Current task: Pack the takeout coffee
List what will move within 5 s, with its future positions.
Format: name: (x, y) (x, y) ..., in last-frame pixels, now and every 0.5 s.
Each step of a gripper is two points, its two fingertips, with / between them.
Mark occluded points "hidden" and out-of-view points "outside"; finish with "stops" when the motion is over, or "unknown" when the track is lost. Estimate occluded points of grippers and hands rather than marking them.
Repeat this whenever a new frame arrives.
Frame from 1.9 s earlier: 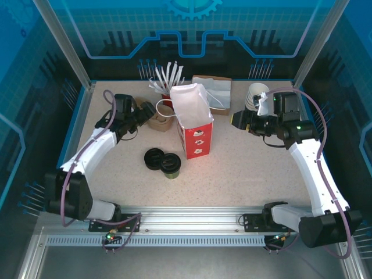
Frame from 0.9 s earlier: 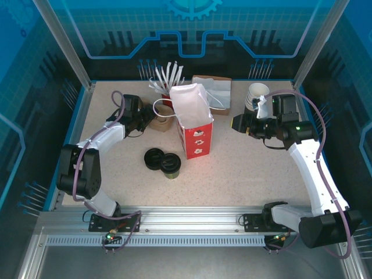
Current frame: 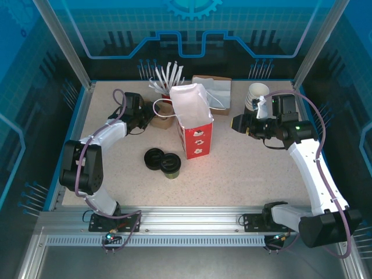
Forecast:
brown pulp cup carrier: (153, 109) (153, 109) (153, 109) (153, 109) (153, 108) (153, 108) (150, 106) (142, 100) (128, 80) (151, 79) (199, 103)
robot's left gripper: (150, 119)/(157, 110) (150, 119)/(157, 110) (150, 119)/(157, 110) (151, 117)/(157, 108) (153, 113)/(156, 108) (153, 114)/(154, 112) (147, 112)/(147, 112) (143, 108)/(143, 108) (124, 90)/(124, 90) (153, 96)/(154, 96) (187, 114)/(188, 115)
robot's right gripper: (231, 125)/(239, 128) (231, 125)/(239, 128) (231, 125)/(239, 128) (231, 125)/(239, 128) (231, 126)/(239, 129) (230, 126)/(239, 130) (230, 126)/(239, 130) (230, 126)/(239, 130) (232, 120)/(241, 123) (232, 112)/(238, 110) (232, 123)/(236, 117)

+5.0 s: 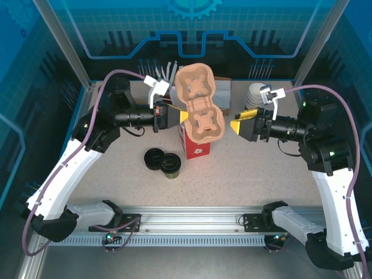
brown pulp cup carrier: (199, 103) (208, 106) (212, 109) (214, 113) (215, 118) (208, 132) (206, 133) (206, 134) (204, 132) (195, 124) (185, 122)
robot's left gripper: (187, 114)/(188, 115) (195, 117)/(195, 117) (199, 118)/(199, 119) (193, 114)/(198, 120) (194, 111)/(200, 123) (205, 124)/(208, 140) (205, 126)/(208, 138) (205, 128)/(208, 139) (205, 127)/(207, 135) (195, 118)/(199, 127) (176, 117)/(181, 124)
robot's right gripper: (232, 123)/(236, 117) (230, 126)/(233, 121) (228, 127)/(229, 126) (231, 125)/(231, 125) (230, 133)/(230, 133) (222, 143)/(222, 143) (220, 144)/(220, 144) (220, 144)/(220, 144) (220, 144)/(223, 143) (227, 126)/(235, 125) (208, 108)/(217, 106)

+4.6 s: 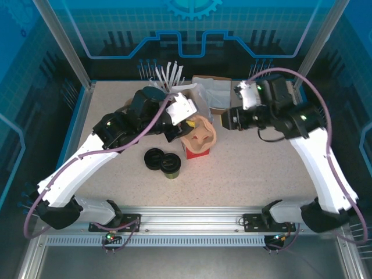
brown pulp cup carrier: (191, 121) (183, 122) (177, 123) (176, 124) (176, 124) (182, 125) (193, 128) (203, 135) (210, 140) (212, 143) (213, 145)
red paper bag with white handles: (192, 120) (192, 120) (192, 120) (193, 120) (193, 121) (207, 125) (220, 138) (222, 146) (220, 149) (217, 151) (216, 152)
robot's left gripper: (190, 115)/(194, 124) (174, 118)/(179, 125) (173, 120)/(178, 126) (173, 120)/(178, 127) (174, 120)/(179, 127) (178, 120)/(183, 127) (192, 123)/(196, 129) (203, 130)/(206, 136) (211, 136)/(214, 142) (212, 138)/(214, 144) (212, 140)/(215, 146)
robot's right gripper: (221, 120)/(229, 118) (206, 106)/(216, 105) (204, 108)/(213, 106) (205, 109)/(210, 108) (208, 109)/(208, 109) (221, 112)/(221, 112) (238, 127)/(238, 127) (239, 139)/(239, 139) (236, 139)/(236, 139) (234, 140)/(234, 140) (232, 142)/(233, 142)

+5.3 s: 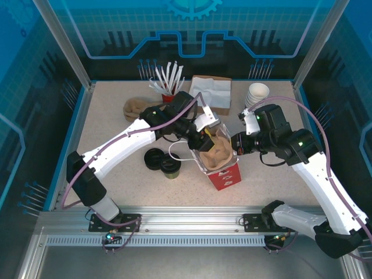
brown pulp cup carrier: (213, 145) (213, 149) (213, 149) (213, 150) (214, 152) (215, 153) (216, 154) (217, 153) (218, 154) (219, 155) (223, 157)
red paper bag with white handles: (216, 153) (216, 155) (216, 155) (215, 155) (216, 155) (219, 155) (220, 155) (222, 155) (223, 154) (224, 154) (228, 152)
robot's left gripper: (212, 141)/(215, 147) (211, 145)/(213, 151) (213, 146)/(215, 151) (213, 149)/(214, 155) (214, 151)/(215, 157) (216, 153)/(218, 159) (217, 154)/(218, 160) (220, 152)/(221, 158) (222, 150)/(224, 157) (220, 147)/(225, 161) (216, 139)/(221, 157)
robot's right gripper: (232, 142)/(232, 142) (230, 142)/(230, 142) (230, 144)/(230, 144) (230, 144)/(231, 144) (234, 142)/(234, 142) (233, 143)/(234, 143) (233, 143)/(233, 143) (235, 142)/(235, 142) (236, 142)/(236, 142) (237, 142)/(237, 142) (240, 143)/(240, 143)

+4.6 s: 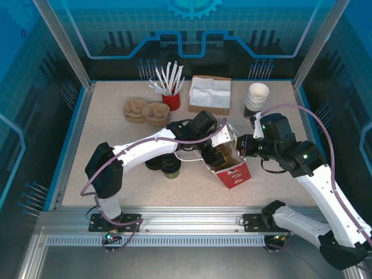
brown pulp cup carrier: (219, 155) (224, 158) (229, 159) (230, 159) (230, 159) (230, 159) (232, 150) (232, 143) (227, 147) (224, 153) (221, 158)
red paper bag with white handles: (224, 154) (229, 152) (236, 151) (237, 151) (238, 151) (238, 151) (239, 144) (237, 142) (230, 145) (225, 149) (223, 154)
robot's left gripper: (220, 146)/(224, 161) (215, 136)/(220, 155) (206, 125)/(215, 146) (200, 129)/(209, 149) (196, 131)/(205, 152) (193, 132)/(203, 154) (191, 132)/(201, 154) (190, 130)/(201, 151) (194, 126)/(205, 140) (216, 135)/(227, 142) (220, 150)/(230, 156)
robot's right gripper: (237, 143)/(238, 143) (240, 143)/(240, 143) (249, 143)/(250, 143) (260, 141)/(268, 143) (251, 126)/(261, 126) (247, 125)/(256, 124) (250, 117)/(251, 117) (257, 116)/(257, 116) (256, 120)/(256, 121) (253, 130)/(253, 130) (251, 135)/(251, 135)

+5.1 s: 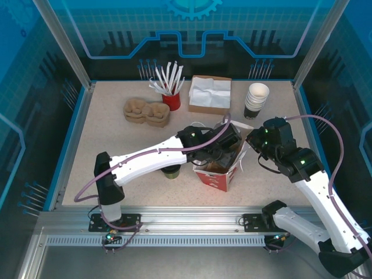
brown pulp cup carrier: (221, 159) (221, 160) (220, 161) (220, 162) (219, 162) (219, 163) (219, 161) (223, 159) (228, 157) (224, 156) (217, 157)
red paper bag with white handles: (222, 155) (223, 157) (223, 158) (222, 158) (221, 158) (221, 158) (221, 157) (225, 156) (229, 160) (226, 158) (221, 153)
robot's left gripper: (220, 152)/(230, 158) (219, 159)/(227, 164) (216, 165)/(224, 169) (214, 168)/(222, 172) (213, 171)/(221, 175) (214, 171)/(222, 175) (216, 165)/(226, 169) (223, 150)/(234, 155) (210, 137)/(221, 143) (206, 136)/(218, 143) (167, 130)/(183, 133)
robot's right gripper: (251, 135)/(251, 135) (253, 139)/(253, 139) (252, 141)/(253, 141) (252, 141)/(252, 141) (249, 142)/(249, 142) (248, 142)/(249, 142) (249, 142)/(250, 142) (252, 140)/(252, 140) (255, 139)/(255, 139) (252, 138)/(252, 138) (241, 128)/(241, 128)

